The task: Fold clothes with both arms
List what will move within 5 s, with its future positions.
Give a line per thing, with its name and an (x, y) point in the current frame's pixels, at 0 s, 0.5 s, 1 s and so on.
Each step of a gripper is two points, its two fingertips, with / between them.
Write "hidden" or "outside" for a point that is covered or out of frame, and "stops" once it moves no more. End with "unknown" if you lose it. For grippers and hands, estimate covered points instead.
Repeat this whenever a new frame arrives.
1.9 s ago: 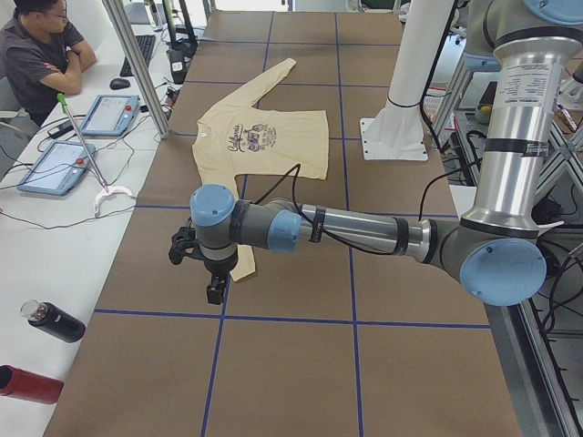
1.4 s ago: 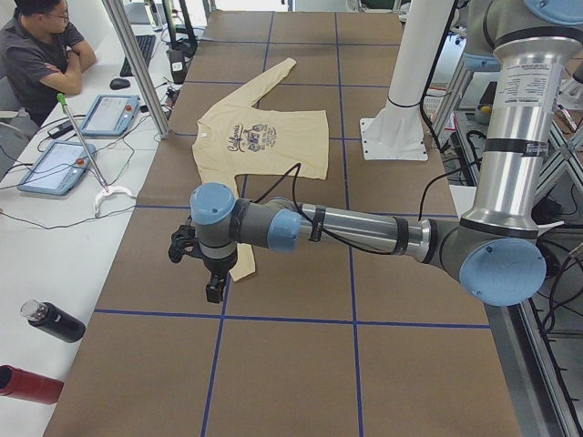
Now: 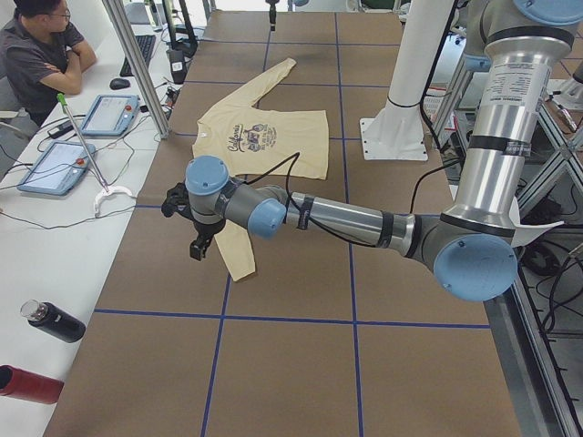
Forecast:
robot's right gripper: (274, 32)/(274, 25) (284, 50)/(284, 43) (287, 60)/(286, 52) (288, 63)/(287, 56) (291, 64)/(290, 57) (292, 65)/(291, 58) (292, 65)/(291, 61) (291, 63)/(291, 63) (284, 59)/(284, 58) (262, 51)/(262, 51) (236, 50)/(236, 50)

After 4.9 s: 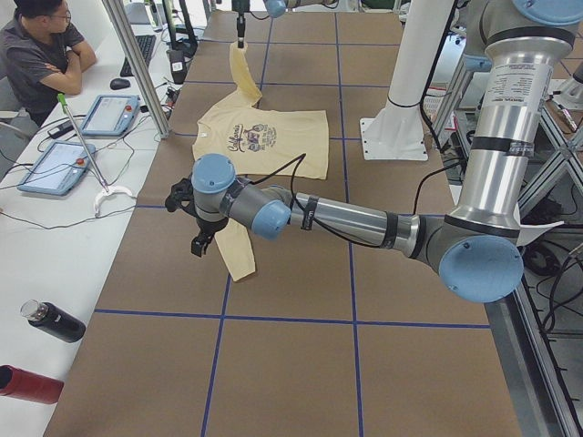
robot's left gripper: (203, 251)/(221, 225) (204, 252)/(221, 226) (204, 254)/(221, 228) (204, 257)/(221, 231) (204, 259)/(220, 232) (203, 263)/(219, 236) (203, 265)/(219, 238) (200, 261)/(216, 234) (202, 250)/(214, 224) (218, 256)/(223, 231) (227, 282)/(230, 257)
robot's right gripper: (241, 49)/(241, 49) (222, 61)/(222, 61) (227, 84)/(227, 84) (227, 104)/(227, 103) (227, 125)/(227, 125) (226, 134)/(226, 133) (226, 137)/(224, 131) (227, 137)/(224, 125) (228, 122)/(228, 112) (234, 96)/(235, 85) (245, 75)/(245, 64)

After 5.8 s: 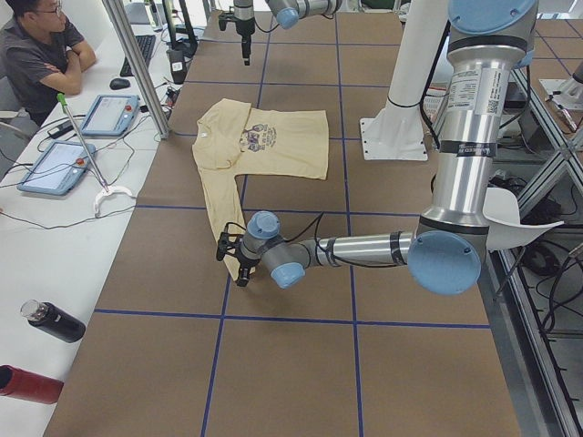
yellow long-sleeved shirt: (250, 159) (250, 159) (250, 159) (250, 158) (251, 155) (252, 152) (253, 146) (255, 141) stops
robot's left gripper: (239, 282)/(243, 260) (240, 280)/(243, 264) (241, 279)/(243, 268) (242, 264)/(242, 264) (241, 232)/(242, 231) (226, 168)/(226, 167) (219, 107)/(219, 107) (231, 87)/(230, 86) (225, 101)/(225, 100) (239, 106)/(239, 105) (252, 102)/(252, 102)
robot's right gripper: (248, 66)/(249, 55) (248, 66)/(249, 55) (248, 65)/(249, 55) (248, 65)/(249, 55) (247, 64)/(248, 54) (251, 54)/(252, 44) (262, 47)/(262, 36) stops

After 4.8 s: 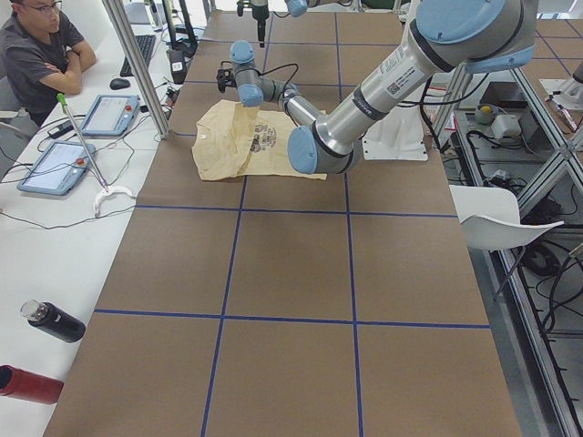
robot's left gripper: (248, 104)/(248, 104) (252, 102)/(252, 102) (249, 105)/(249, 103) (250, 110)/(252, 92) (250, 112)/(252, 93) (253, 128)/(254, 109) (264, 132)/(264, 111) (268, 134)/(270, 112) stops
robot's right gripper: (263, 48)/(264, 37) (263, 48)/(264, 38) (264, 48)/(265, 38) (264, 49)/(264, 38) (264, 49)/(265, 39) (269, 61)/(271, 52) (290, 89)/(292, 82) (309, 109)/(310, 100) (316, 114)/(317, 105) (318, 116)/(319, 108) (321, 118)/(321, 111)

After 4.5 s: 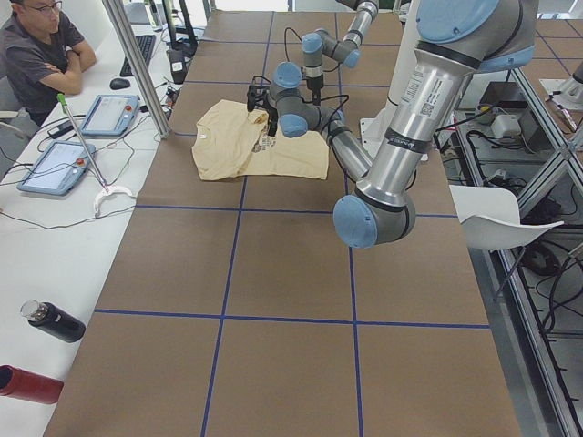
robot's left gripper: (269, 133)/(271, 112) (269, 134)/(271, 112) (268, 134)/(270, 112) (269, 136)/(270, 115) (274, 156)/(274, 135) (299, 178)/(299, 159) (317, 181)/(316, 164) (322, 181)/(321, 165) (323, 182)/(322, 168) stops
robot's right gripper: (318, 116)/(319, 108) (321, 118)/(321, 111) (321, 116)/(321, 113) (321, 113)/(321, 113) (318, 111)/(319, 111) (316, 106)/(316, 106) (315, 103)/(315, 103) stops

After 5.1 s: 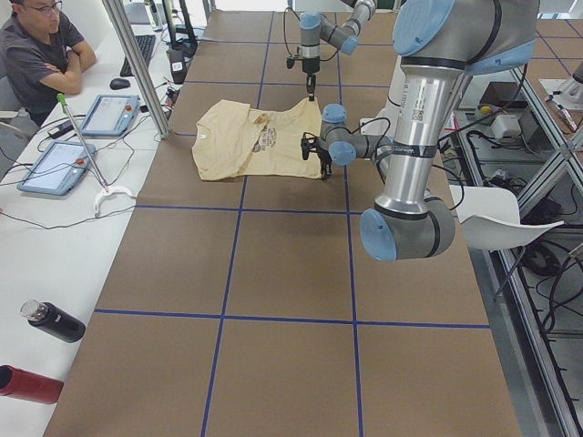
yellow long-sleeved shirt: (259, 140) (258, 140) (260, 139) (268, 137) (276, 135) (277, 133) (264, 132) (261, 133) stops
robot's left gripper: (324, 181)/(323, 172) (323, 173)/(323, 173) (324, 162)/(324, 161) (334, 157)/(334, 157) (352, 156)/(352, 156) (333, 145)/(333, 145) (288, 128)/(288, 128) (265, 129)/(265, 128) (256, 136)/(256, 135) (243, 144)/(243, 143) (231, 148)/(231, 148)
robot's right gripper: (312, 101)/(312, 101) (312, 101)/(312, 101) (314, 98)/(314, 98) (333, 91)/(333, 91) (351, 92)/(351, 92) (325, 85)/(325, 85) (299, 80)/(299, 80) (274, 68)/(274, 68) (261, 72)/(261, 72) (252, 81)/(252, 81) (248, 85)/(248, 85)

